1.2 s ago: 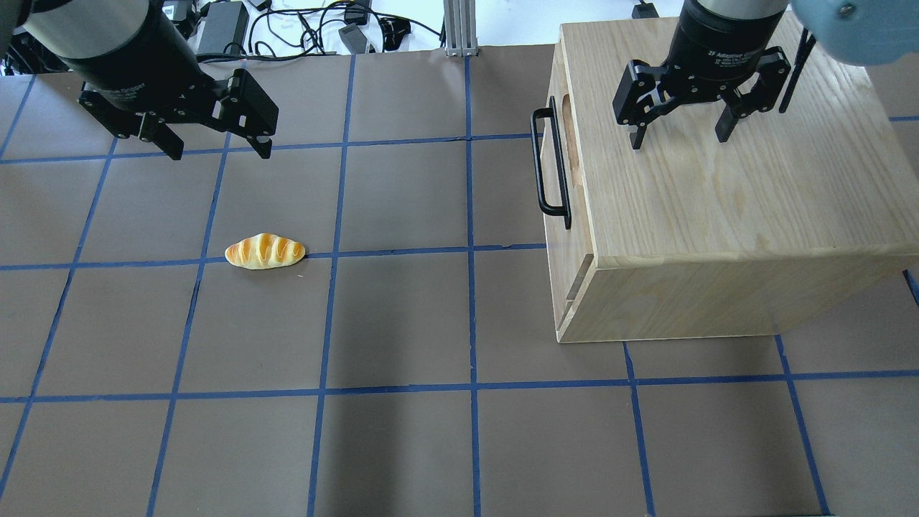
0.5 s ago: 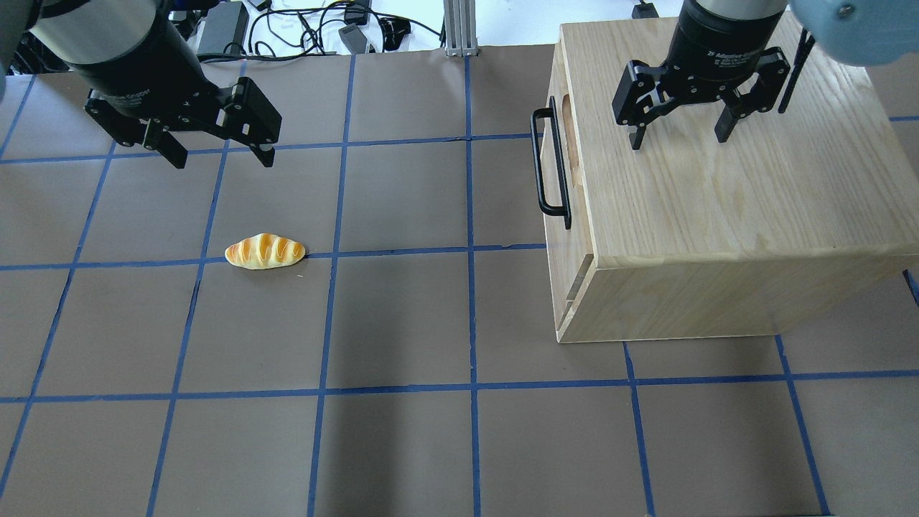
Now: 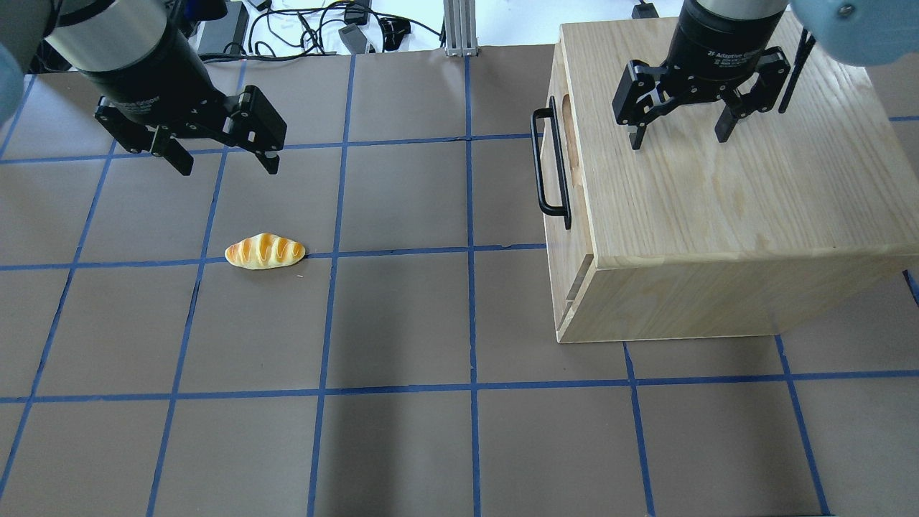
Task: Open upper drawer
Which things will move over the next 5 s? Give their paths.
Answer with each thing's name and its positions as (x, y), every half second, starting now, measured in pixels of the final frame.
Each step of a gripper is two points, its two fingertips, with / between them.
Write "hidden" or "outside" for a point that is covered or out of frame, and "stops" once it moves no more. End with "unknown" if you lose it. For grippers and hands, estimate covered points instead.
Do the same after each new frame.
wooden upper drawer with black handle: (675, 169) (675, 169) (675, 169) (675, 169) (675, 169) (675, 169) (675, 169) (675, 169) (656, 170) (637, 171) (611, 171)
robot's left gripper: (193, 168)/(273, 167) (241, 160)/(313, 150) (374, 152)/(434, 124) (450, 158)/(502, 119) (472, 176)/(524, 138) (486, 182)/(540, 147) (493, 187)/(547, 154) (493, 190)/(547, 159) (476, 190)/(532, 166) (448, 177)/(503, 153) (420, 171)/(474, 149)

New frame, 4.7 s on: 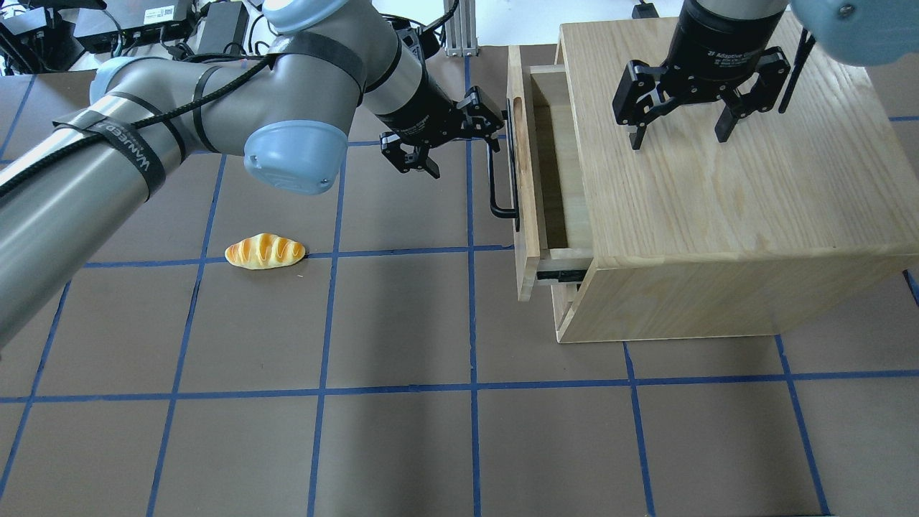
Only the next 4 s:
wooden upper drawer with black handle: (629, 171) (600, 172) (572, 173) (547, 174) (530, 174) (520, 174) stops
robot's left gripper: (439, 173)/(494, 149) (412, 173)/(466, 153) (391, 171)/(445, 151) (371, 176)/(425, 158) (348, 173)/(403, 154) (302, 162)/(359, 144) (192, 150)/(265, 139) (160, 146)/(241, 141) (179, 142)/(258, 139)

